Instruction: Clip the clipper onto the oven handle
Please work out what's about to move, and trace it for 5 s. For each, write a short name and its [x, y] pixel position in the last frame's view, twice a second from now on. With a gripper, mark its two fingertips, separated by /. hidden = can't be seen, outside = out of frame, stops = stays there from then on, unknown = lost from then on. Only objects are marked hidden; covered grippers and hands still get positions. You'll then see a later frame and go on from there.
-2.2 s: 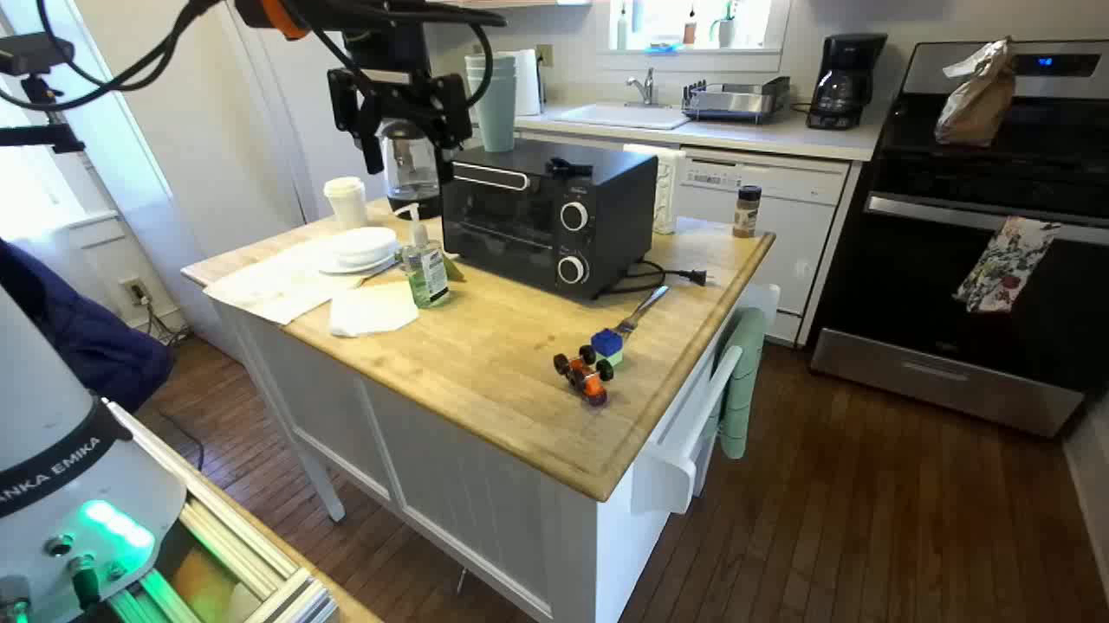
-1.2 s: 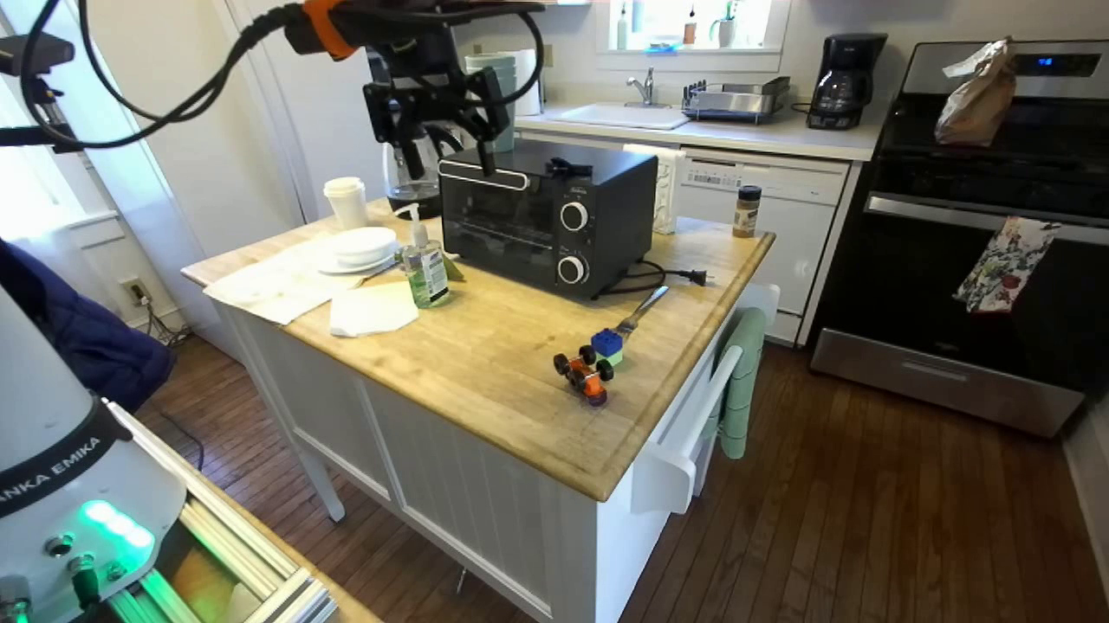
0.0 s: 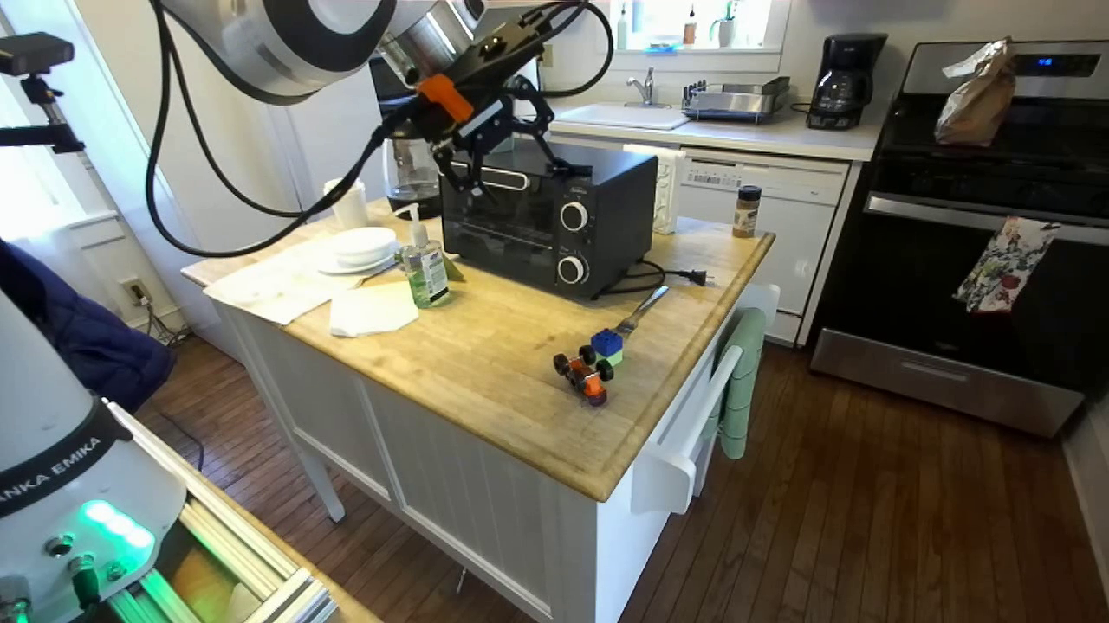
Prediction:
gripper: [549, 159]/[498, 199] [550, 148]/[503, 192] [551, 147]/[514, 198] [550, 150]/[514, 201] [546, 147]/[511, 198] [545, 152]/[515, 203] [558, 147]/[530, 198] [559, 148]/[532, 197] [560, 147]/[538, 190] stops

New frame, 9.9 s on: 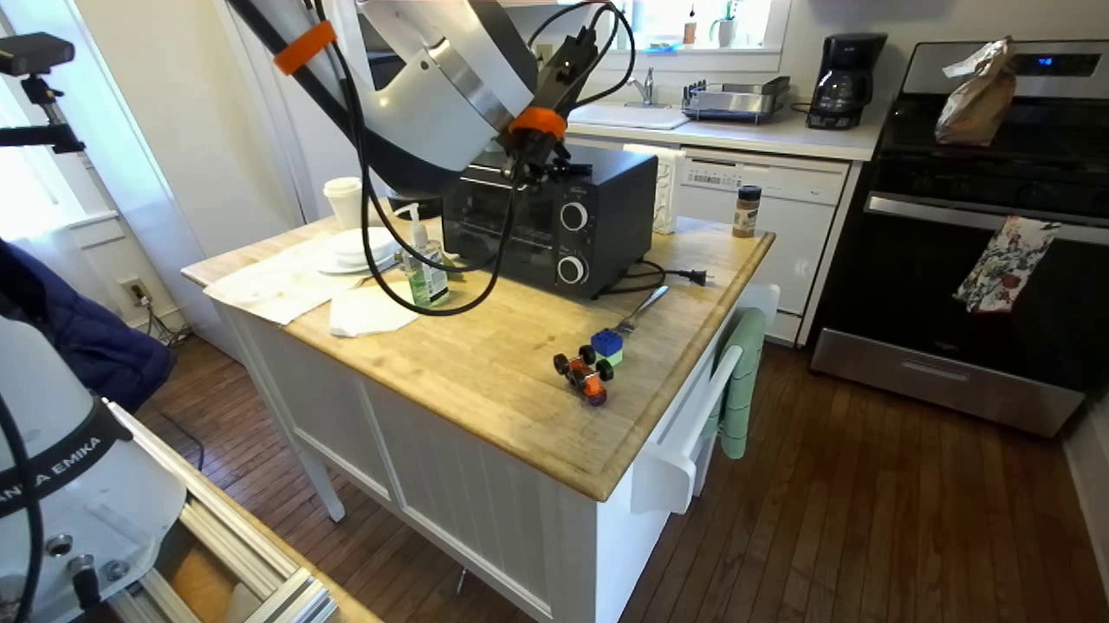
gripper: [562, 158]/[551, 180] [562, 160]/[555, 174] [565, 157]/[560, 167] [569, 153]/[567, 157] [573, 155]/[572, 157] [581, 158]/[579, 160] [579, 160]/[578, 162] [576, 161]/[575, 163] [569, 163]/[568, 165] [570, 163]/[556, 185] [567, 164]/[537, 208]

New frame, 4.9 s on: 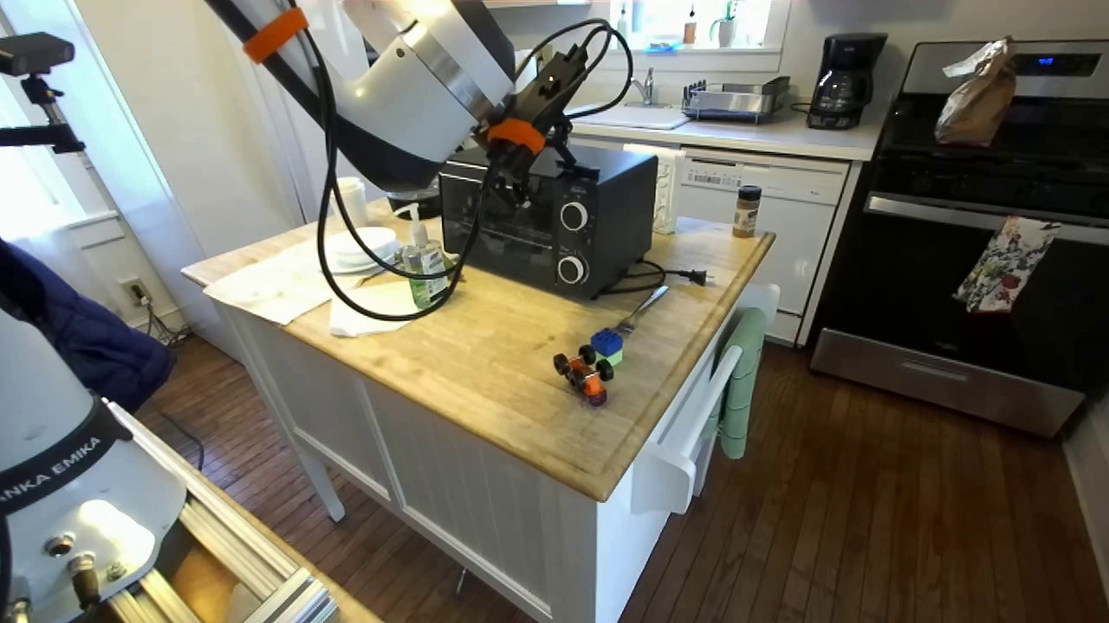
gripper: [567, 164]/[539, 206] [562, 163]/[530, 210] [559, 162]/[527, 209] [558, 155]/[527, 202] [559, 149]/[530, 196] [557, 161]/[537, 194] [555, 146]/[531, 190] [562, 136]/[537, 186] [557, 131]/[536, 182] [555, 134]/[535, 187] [554, 149]/[532, 200]

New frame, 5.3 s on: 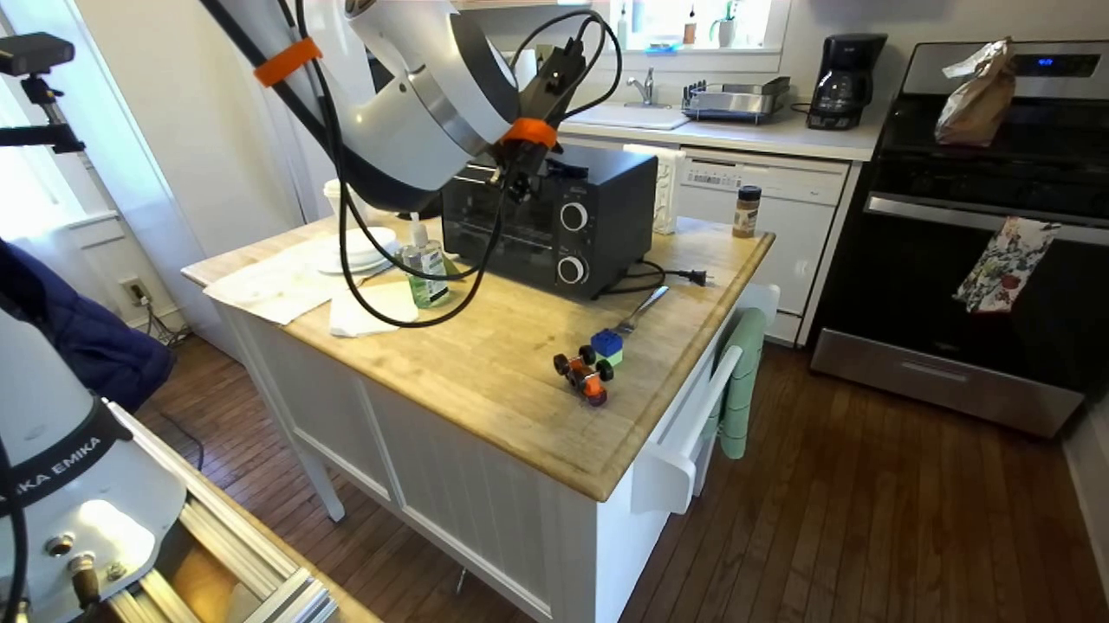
gripper: [554, 152]/[534, 198] [551, 161]/[542, 180] [550, 161]/[541, 182] [553, 153]/[534, 195] [552, 160]/[536, 194] [551, 162]/[536, 193] [553, 160]/[538, 193] [553, 161]/[538, 191] [551, 161]/[541, 182] [552, 157]/[545, 172] [555, 155]/[549, 168]

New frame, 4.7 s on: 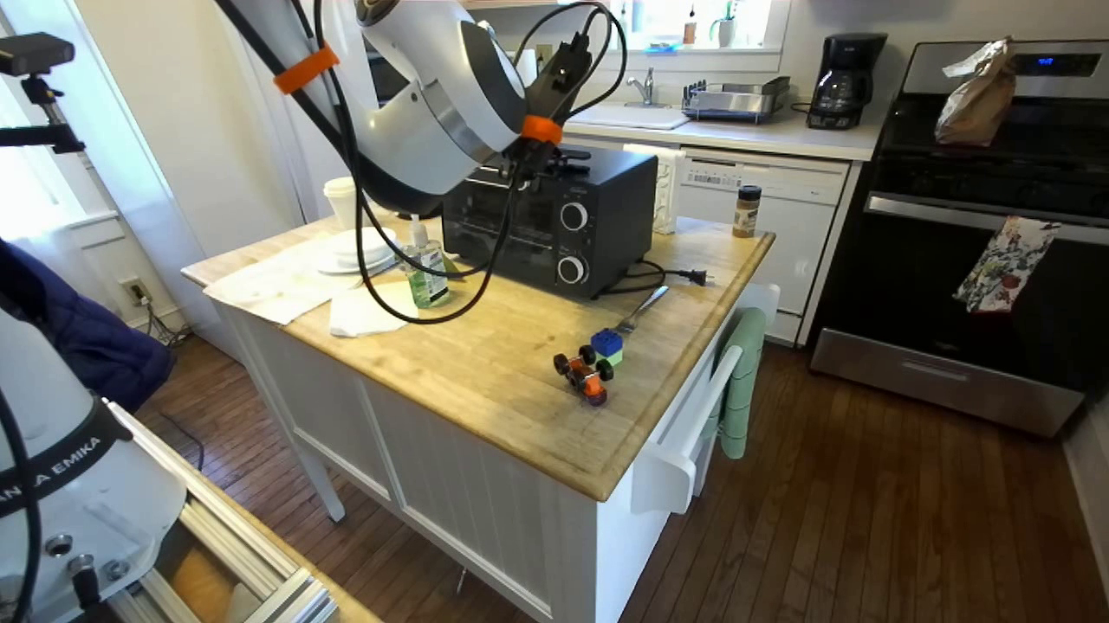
black clip: [567, 161] [572, 156] [576, 153] [574, 146] [563, 129] [543, 125] [533, 126] [511, 125] [498, 127] stops
gripper: [553, 156]/[546, 172] [557, 151]/[554, 159] [561, 144]/[559, 150] [560, 136]/[558, 141] [549, 121]/[546, 127] [530, 110]/[526, 116] [517, 114]/[513, 120] [498, 113]/[495, 119] [478, 117]/[475, 123] stops

